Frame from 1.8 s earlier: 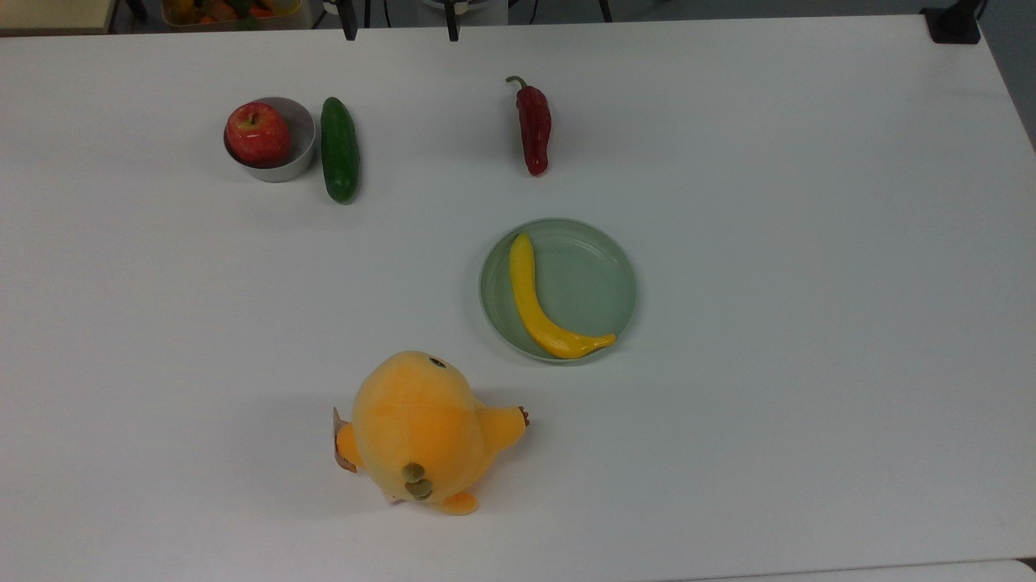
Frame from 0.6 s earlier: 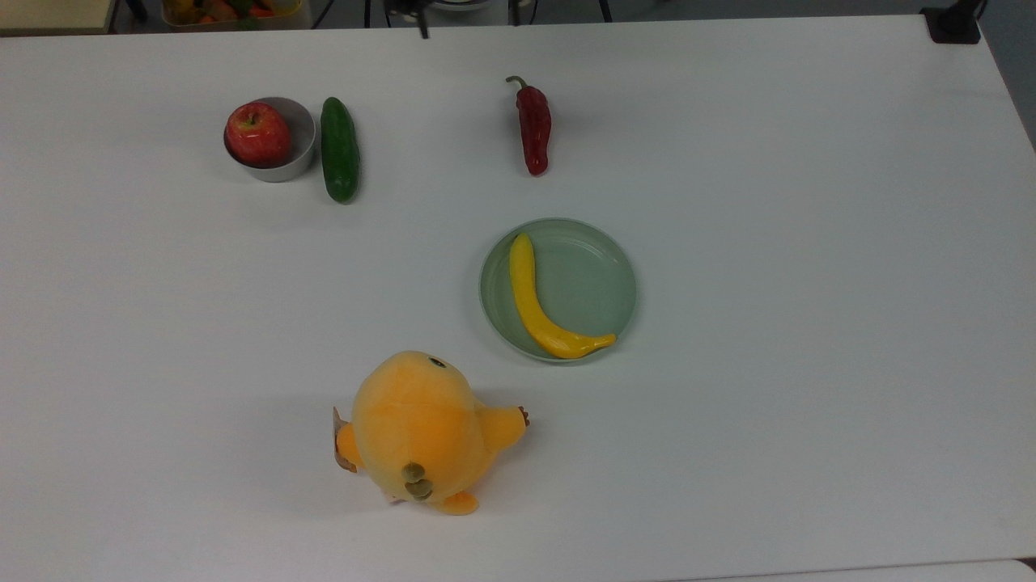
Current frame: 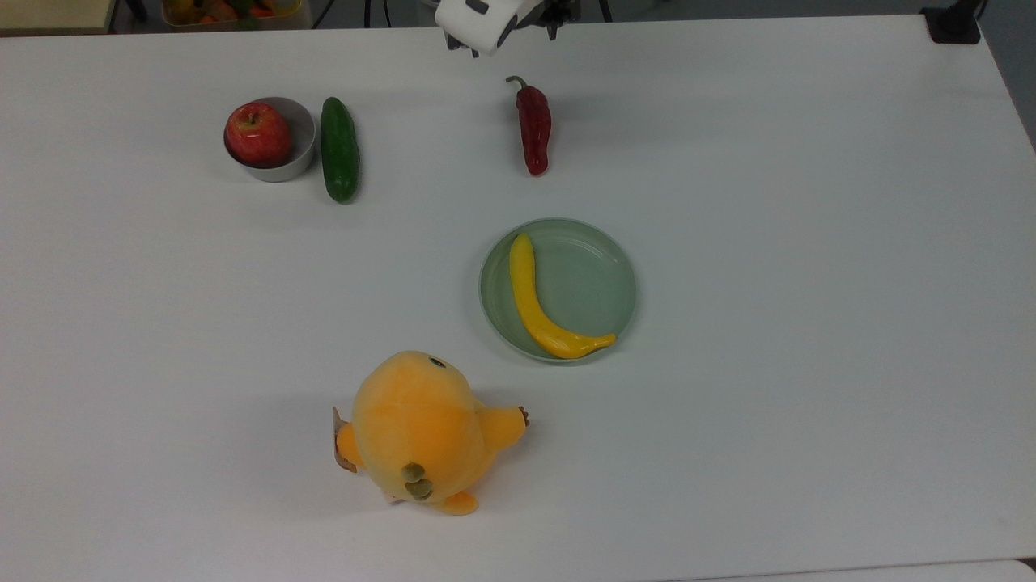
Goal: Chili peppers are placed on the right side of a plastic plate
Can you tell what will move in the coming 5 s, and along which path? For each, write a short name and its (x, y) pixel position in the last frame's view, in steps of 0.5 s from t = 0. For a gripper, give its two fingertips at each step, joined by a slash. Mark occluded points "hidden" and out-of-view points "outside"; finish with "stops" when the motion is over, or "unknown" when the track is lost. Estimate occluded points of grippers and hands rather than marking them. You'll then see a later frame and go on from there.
red chili pepper: (534, 126) (534, 126) (534, 126) (534, 126) (536, 126) (537, 126) (535, 120) (523, 112) (501, 103) (480, 116) (446, 166)
gripper: (477, 49)/(547, 34) (491, 99)/(554, 84) (502, 115)/(563, 104) (508, 122)/(569, 111) (519, 124)/(559, 116) (527, 124)/(551, 119) (526, 114)/(551, 110) (510, 109)/(539, 105) (487, 104)/(519, 100) (471, 114)/(503, 110) (433, 169)/(465, 162)

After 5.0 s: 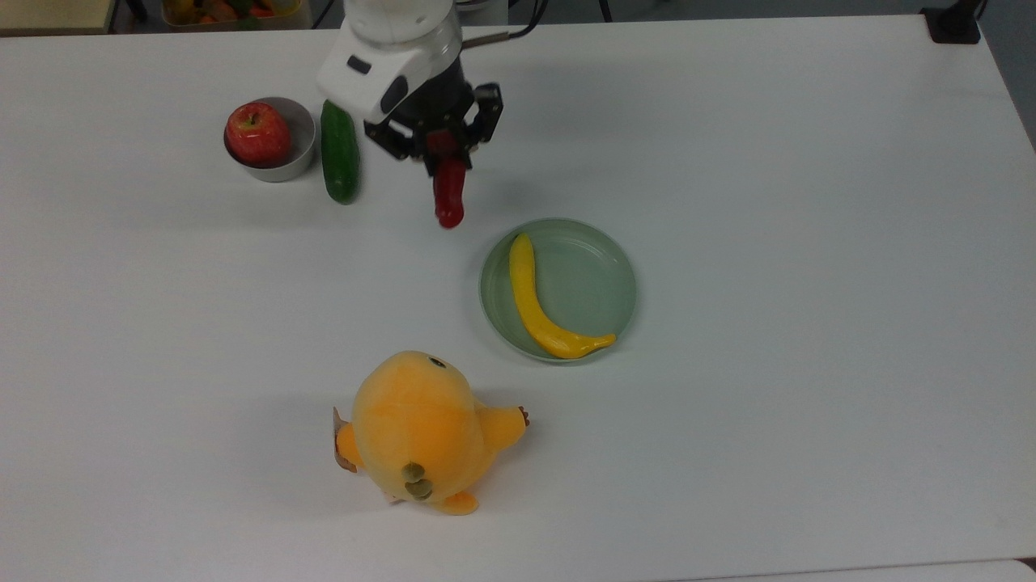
red chili pepper: (445, 167) (431, 230) (429, 273) (440, 296) (451, 313) stops
gripper: (433, 169)/(464, 163) (417, 235)/(448, 228) (417, 279)/(447, 272) (426, 302)/(455, 295) (434, 308)/(468, 299) (422, 309)/(477, 295) (410, 303)/(483, 286) (379, 216)/(463, 205) (368, 98)/(457, 95) outside outside

